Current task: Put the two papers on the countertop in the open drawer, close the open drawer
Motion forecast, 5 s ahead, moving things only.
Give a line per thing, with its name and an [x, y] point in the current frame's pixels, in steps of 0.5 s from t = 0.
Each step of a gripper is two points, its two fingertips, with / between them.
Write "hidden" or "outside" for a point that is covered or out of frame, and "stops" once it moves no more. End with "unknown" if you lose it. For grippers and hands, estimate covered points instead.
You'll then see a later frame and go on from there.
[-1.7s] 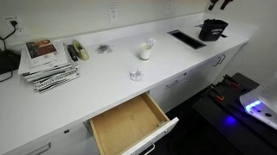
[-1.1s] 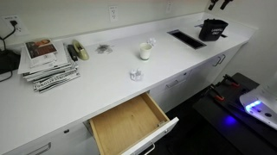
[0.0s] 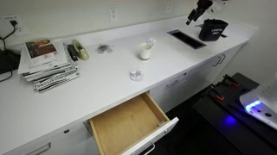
crumpled white paper: [151, 42] [151, 42] [151, 42] [151, 42] [151, 42] [151, 42] [149, 42] [148, 40] [149, 39] [160, 36] [173, 32]
gripper: [194, 21]/[187, 24] [189, 25]/[183, 29] [184, 28]/[177, 30] [170, 35]/[165, 37] [163, 37]/[158, 40] [159, 39]/[154, 41] [154, 41]/[151, 43] [151, 42]/[151, 42] [152, 40]/[152, 40] [161, 37]/[161, 38] [177, 35]/[177, 35]

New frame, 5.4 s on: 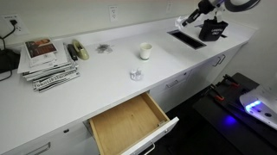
crumpled white paper: [180, 23] [175, 21] [164, 43] [152, 72] [140, 89] [130, 105] [128, 111] [133, 107] stops
gripper: [183, 25]/[183, 25] [178, 19]/[178, 19] [167, 44]/[167, 44] [157, 72]/[157, 72] [142, 88]/[142, 88] [132, 93]/[135, 96] [124, 86]/[131, 96] [123, 60]/[127, 72] [138, 51]/[139, 62] [146, 58]/[148, 68] [144, 61]/[146, 71]

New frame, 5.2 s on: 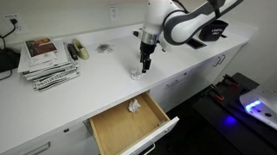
crumpled white paper: [136, 75] [135, 75] [134, 76] [133, 78] [135, 89] [138, 99] [140, 108] [148, 113] [148, 115] [148, 115] hidden
gripper: [141, 63]/[143, 72] [141, 67]/[142, 74] [140, 72]/[140, 73] [138, 74]/[138, 74] [140, 81]/[140, 81] [144, 93]/[145, 93] [141, 100]/[144, 102] [139, 98]/[147, 106] [138, 97]/[148, 107] [137, 114]/[156, 124] [154, 145]/[179, 149]

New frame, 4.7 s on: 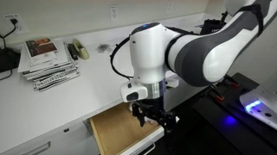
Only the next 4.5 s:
wooden drawer with white front: [132, 125] [132, 125] [132, 125] [132, 125] [132, 125] [127, 119] [121, 111] [117, 107] [117, 105] [116, 104]
gripper: [143, 125]/[164, 134] [155, 152]/[178, 152] outside/[171, 153] [160, 151]/[163, 150] [153, 146]/[153, 145] [145, 135]/[145, 135] [135, 119]/[135, 119] [133, 111]/[133, 111] [133, 111]/[133, 110] [135, 116]/[135, 116]

